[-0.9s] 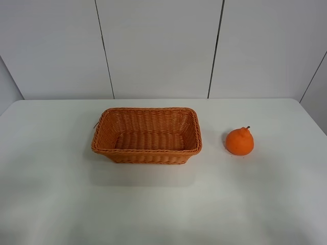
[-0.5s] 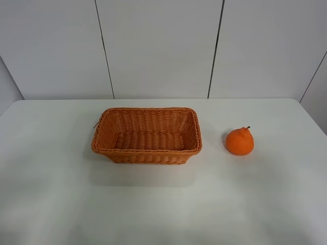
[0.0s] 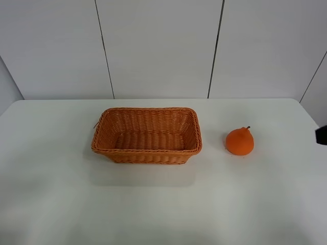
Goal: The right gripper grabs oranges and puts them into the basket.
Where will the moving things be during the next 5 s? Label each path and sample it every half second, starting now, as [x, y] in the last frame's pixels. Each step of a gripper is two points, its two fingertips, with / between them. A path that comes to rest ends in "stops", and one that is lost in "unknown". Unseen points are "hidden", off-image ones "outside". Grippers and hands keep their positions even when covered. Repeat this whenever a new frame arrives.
orange with stem: [240, 141] [240, 141] [240, 141] [240, 141] [241, 139] [240, 103] [207, 78] [157, 114] [148, 132] stops
black robot gripper: outside [265, 127]/[303, 127] [241, 132]/[274, 130] [234, 136]/[259, 132] [238, 139]/[253, 133] [236, 105]/[254, 95] [203, 80]/[222, 69] [154, 114]/[168, 106] [136, 125]/[161, 112] [151, 94]/[180, 84] [194, 81]/[224, 75]

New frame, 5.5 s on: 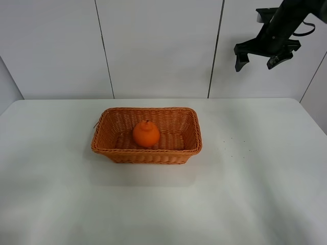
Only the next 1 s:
black robot gripper: [238, 71]/[269, 69] [276, 132]/[307, 128] outside

